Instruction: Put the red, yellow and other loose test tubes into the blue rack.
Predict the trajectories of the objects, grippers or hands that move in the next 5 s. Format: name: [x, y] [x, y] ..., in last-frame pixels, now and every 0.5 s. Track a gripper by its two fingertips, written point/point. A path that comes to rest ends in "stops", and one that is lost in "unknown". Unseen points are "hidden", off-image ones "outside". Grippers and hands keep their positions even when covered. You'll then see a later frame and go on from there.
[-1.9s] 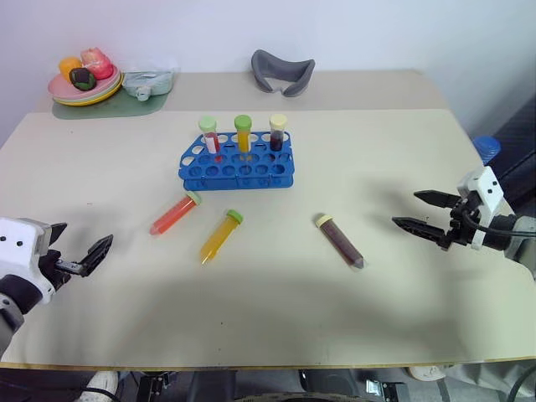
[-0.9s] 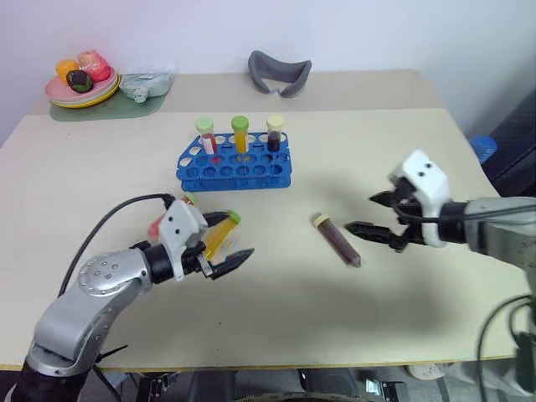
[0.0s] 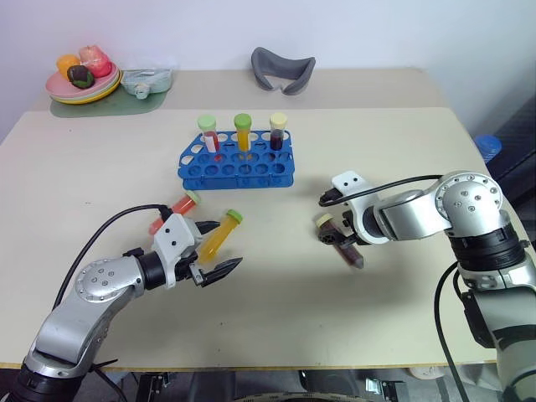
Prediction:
dark brown test tube with cream cap: [340, 241] [340, 241] [300, 231] [295, 234] [294, 234] [299, 231] [305, 229] [297, 207] [276, 155] [276, 140] [273, 143]
left gripper: [221, 223]/[243, 257] [219, 223]/[242, 257] [190, 203]/[219, 232] [179, 205]/[208, 233] [188, 205]/[215, 234] [198, 201]/[225, 230] [201, 201]/[229, 230] [200, 203]/[228, 232] [200, 199]/[231, 224] [204, 197]/[235, 220] [204, 200]/[236, 222]
right gripper: [343, 218]/[319, 237] [337, 224]/[322, 234] [298, 152]/[285, 163] [291, 199]/[265, 223] [298, 216]/[278, 235] [306, 221]/[290, 234] [309, 220]/[295, 229] [301, 198]/[285, 206] [283, 146]/[263, 153] [283, 130]/[264, 136] [280, 131]/[261, 138]

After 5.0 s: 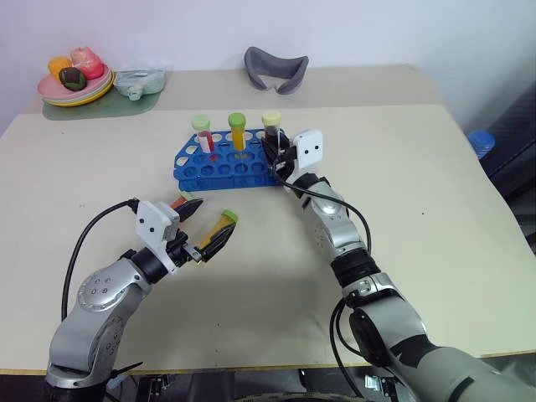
dark brown test tube with cream cap: [273, 143] [274, 154] [276, 156] [278, 156] [281, 156] stops
yellow test tube with green cap: [216, 237] [216, 237] [217, 237] [218, 236] [221, 235] [220, 235] [217, 233] [204, 211] [212, 150] [248, 140] [254, 146]
left gripper: [204, 200]/[236, 222] [203, 202]/[235, 225] [203, 183]/[236, 208] [199, 207]/[227, 228] [210, 220]/[235, 240] [216, 226]/[230, 239] [215, 226]/[227, 237] [202, 203]/[215, 211] [205, 141]/[227, 142] [241, 125]/[262, 130] [246, 132]/[267, 138]
right gripper: [280, 131]/[261, 138] [286, 130]/[254, 144] [306, 141]/[280, 173] [308, 177]/[296, 221] [303, 194]/[295, 242] [298, 198]/[291, 246] [296, 199]/[288, 246] [293, 199]/[286, 246] [290, 190]/[278, 236] [287, 184]/[272, 228] [298, 183]/[279, 224]

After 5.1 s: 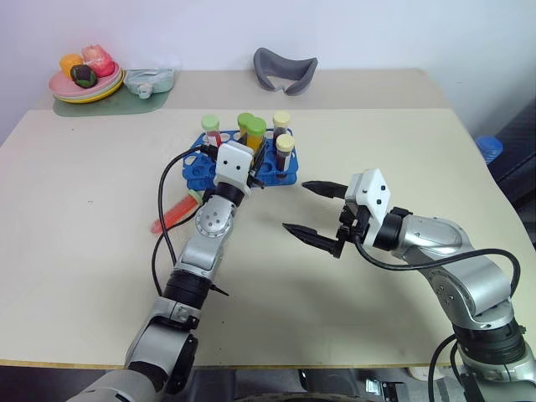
yellow test tube with green cap: [253, 147] [250, 150] [247, 158] [247, 158] [247, 158] [247, 158] [247, 158] [254, 158] stops
red test tube with pale green cap: [176, 213] [176, 213] [176, 213] [176, 213] [176, 213] [176, 213] [171, 213] [194, 135] [203, 141] [211, 147] [218, 148]
left gripper: [245, 134]/[266, 139] [241, 138]/[261, 142] [221, 123]/[261, 135] [134, 113]/[178, 140] [154, 162]/[189, 185] [171, 202]/[197, 221] [168, 203]/[182, 214] [189, 121]/[210, 131] [195, 128]/[216, 133] [202, 134]/[222, 138] [209, 137]/[229, 139]
right gripper: [301, 183]/[281, 224] [301, 183]/[281, 223] [301, 183]/[281, 223] [306, 179]/[287, 219] [306, 194]/[291, 237] [305, 207]/[294, 251] [304, 205]/[292, 250] [302, 199]/[288, 243] [300, 193]/[284, 236] [300, 193]/[283, 233] [300, 194]/[281, 231]

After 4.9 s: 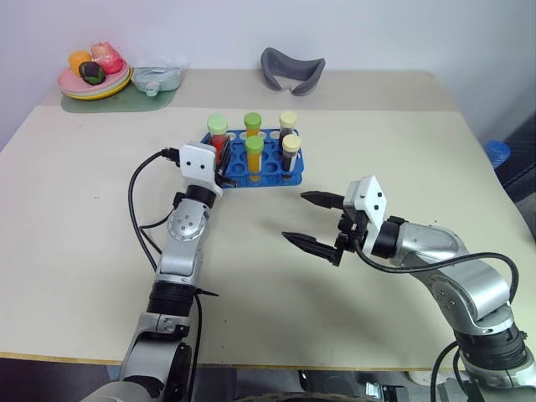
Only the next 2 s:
red test tube with pale green cap: [219, 147] [218, 148] [217, 150] [218, 158] [214, 158]
left gripper: [209, 137]/[229, 139] [209, 137]/[229, 140] [206, 138]/[228, 141] [186, 142]/[218, 152] [116, 157]/[161, 172]
right gripper: [300, 194]/[281, 232] [302, 193]/[281, 228] [303, 191]/[281, 226] [310, 188]/[287, 221] [336, 185]/[312, 214]

